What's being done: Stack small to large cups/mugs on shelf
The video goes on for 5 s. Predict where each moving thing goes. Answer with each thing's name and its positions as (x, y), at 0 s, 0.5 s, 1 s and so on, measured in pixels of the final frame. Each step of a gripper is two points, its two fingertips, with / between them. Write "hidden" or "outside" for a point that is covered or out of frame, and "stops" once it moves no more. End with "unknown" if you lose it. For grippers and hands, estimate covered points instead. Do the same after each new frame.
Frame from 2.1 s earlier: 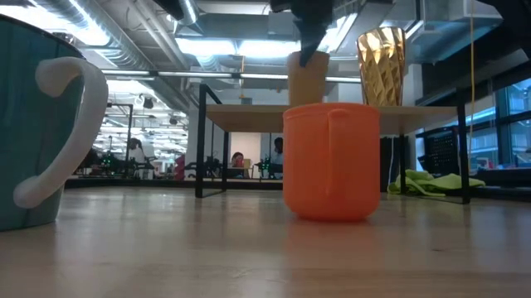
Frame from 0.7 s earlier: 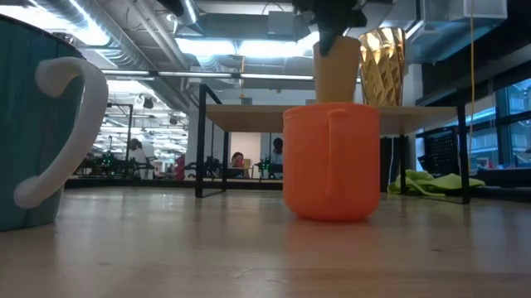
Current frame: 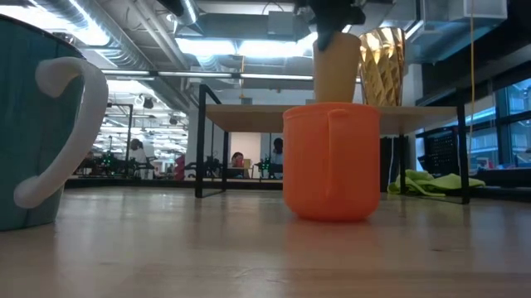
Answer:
robot's left gripper: (182, 15)/(182, 13) (182, 15)/(182, 13) (182, 15)/(182, 13) (182, 15)/(182, 13) (182, 15)/(182, 13) (182, 15)/(182, 13) (190, 16)/(189, 14) (168, 53)/(165, 51) (68, 43)/(65, 36) outside outside
robot's right gripper: (324, 50)/(326, 51) (330, 60)/(331, 61) (323, 51)/(327, 53) (323, 55)/(328, 57) (319, 57)/(324, 59) (320, 58)/(324, 59) (315, 35)/(319, 37) outside outside outside outside

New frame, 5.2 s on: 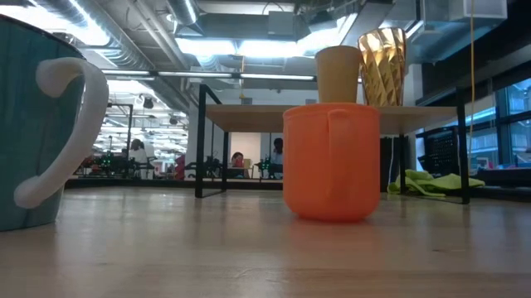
teal mug with white handle: (20, 123) (17, 123) (23, 124) (97, 131) (136, 136) (144, 139) (145, 140) (145, 140) (142, 139) (163, 112) (226, 50)
robot's left gripper: outside outside outside (140, 97)/(139, 96) (160, 110)/(158, 109) (165, 88)/(166, 84) (84, 71)/(99, 66) (101, 91)/(119, 86) (104, 105)/(112, 103) (130, 91)/(132, 91) (200, 17)/(202, 17)

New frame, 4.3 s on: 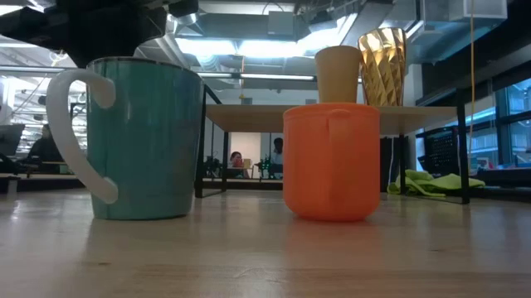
teal mug with white handle: (138, 137) (201, 75) (253, 28) (263, 45) (273, 61) (272, 62) (279, 66) stops
robot's left gripper: (112, 108)/(114, 108) (179, 35)/(181, 34) (224, 19)/(225, 18) (234, 45)/(235, 44) (249, 65)/(249, 64) (250, 54)/(251, 53) (256, 58)/(257, 57) (255, 64)/(257, 64) stops

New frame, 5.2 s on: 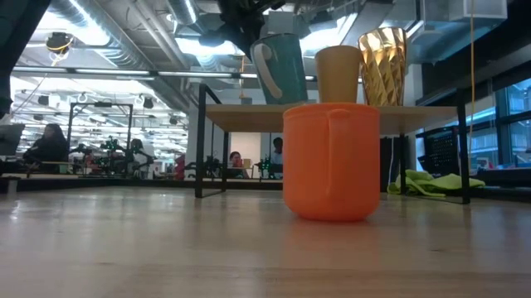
teal mug with white handle: (280, 70) (280, 74) (280, 74) (281, 74) (281, 74) (283, 74) (287, 74) (289, 74) stops
robot's left gripper: (258, 63)/(259, 62) (260, 67)/(264, 65) (261, 67)/(266, 65) (248, 48)/(252, 45) (244, 50)/(244, 50) (261, 62)/(261, 62) (274, 58)/(274, 58) (274, 60)/(274, 60) (280, 72)/(280, 72) (262, 63)/(262, 63) (256, 44)/(256, 44)

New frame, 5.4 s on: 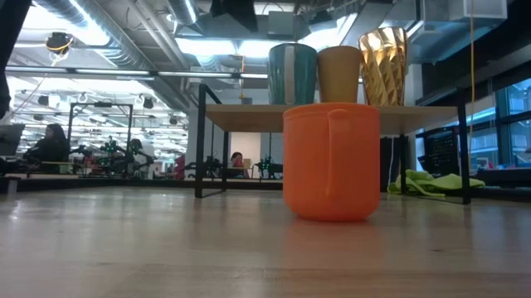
orange mug: (331, 161) (331, 161) (331, 161) (331, 161) (331, 161) (331, 161) (331, 161) (331, 161) (327, 161) (308, 161) (290, 160)
robot's left gripper: (257, 32)/(257, 32) (223, 35)/(223, 35) (206, 37)/(206, 37) (206, 37)/(206, 37) (206, 37)/(206, 37) (208, 31)/(208, 31) (214, 74)/(214, 72) (239, 94)/(249, 82) (287, 95)/(301, 85) (274, 120)/(291, 112) (274, 131)/(289, 125)
robot's right gripper: outside (314, 32)/(314, 33) (303, 46)/(304, 46) (304, 47)/(304, 48) (300, 46)/(301, 46) (298, 27)/(302, 30) outside outside/(453, 3) outside outside outside

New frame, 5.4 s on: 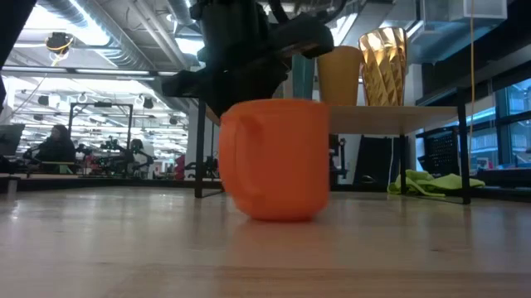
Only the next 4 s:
orange mug: (275, 160) (256, 87) (237, 41) (227, 43) (237, 62) (244, 78) stops
robot's left gripper: (249, 151)/(257, 149) (231, 101)/(232, 101) (218, 51)/(218, 51) (213, 47)/(213, 47) (224, 71)/(224, 71) (231, 83)/(231, 83) stops

